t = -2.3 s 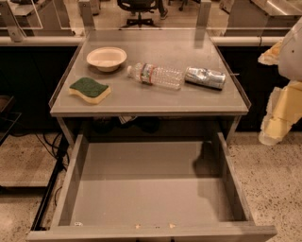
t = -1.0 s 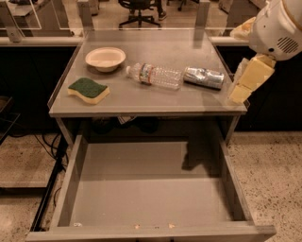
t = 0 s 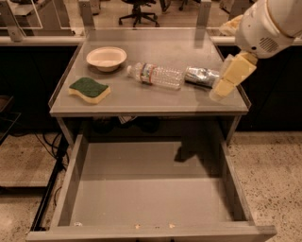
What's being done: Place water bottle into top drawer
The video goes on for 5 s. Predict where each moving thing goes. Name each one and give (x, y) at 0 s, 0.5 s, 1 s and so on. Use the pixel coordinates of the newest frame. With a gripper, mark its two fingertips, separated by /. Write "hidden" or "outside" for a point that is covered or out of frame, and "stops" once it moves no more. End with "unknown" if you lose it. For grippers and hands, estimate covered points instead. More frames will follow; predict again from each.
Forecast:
clear plastic water bottle: (157, 76) (157, 76) (157, 76) (157, 76) (157, 76) (157, 76) (157, 76) (156, 76) (155, 77) (151, 79) (149, 80)
robot gripper: (214, 98)/(220, 30) (195, 90)/(210, 32) (186, 84)/(205, 33) (183, 80)/(201, 34) (177, 79)/(194, 37) (171, 79)/(187, 40) (162, 85)/(177, 46) (153, 97)/(166, 61) (152, 95)/(162, 66) (153, 91)/(159, 71) (153, 89)/(158, 72)

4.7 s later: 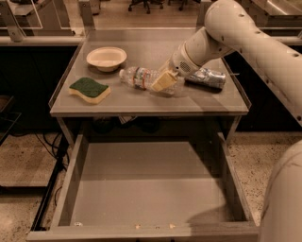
clear plastic water bottle: (149, 80) (149, 80) (154, 78) (161, 75) (164, 80) (165, 92) (165, 112) (161, 126) (159, 133) (159, 143) (159, 156)
robot gripper: (153, 89)/(158, 72) (153, 89)/(158, 72) (159, 87)/(164, 71) (167, 86)/(172, 68) (171, 93)/(176, 72) (172, 106)/(178, 84) (170, 126)/(177, 104) (165, 141)/(172, 120) (164, 147)/(170, 127) (163, 157)/(169, 137) (163, 169)/(169, 150)

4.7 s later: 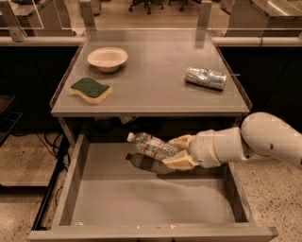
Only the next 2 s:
clear plastic water bottle: (159, 149) (159, 159) (155, 168) (152, 173) (151, 173)
robot gripper: (163, 162)/(169, 142) (163, 173)/(169, 154) (160, 181)/(165, 162) (157, 185)/(162, 166) (157, 185)/(161, 166)

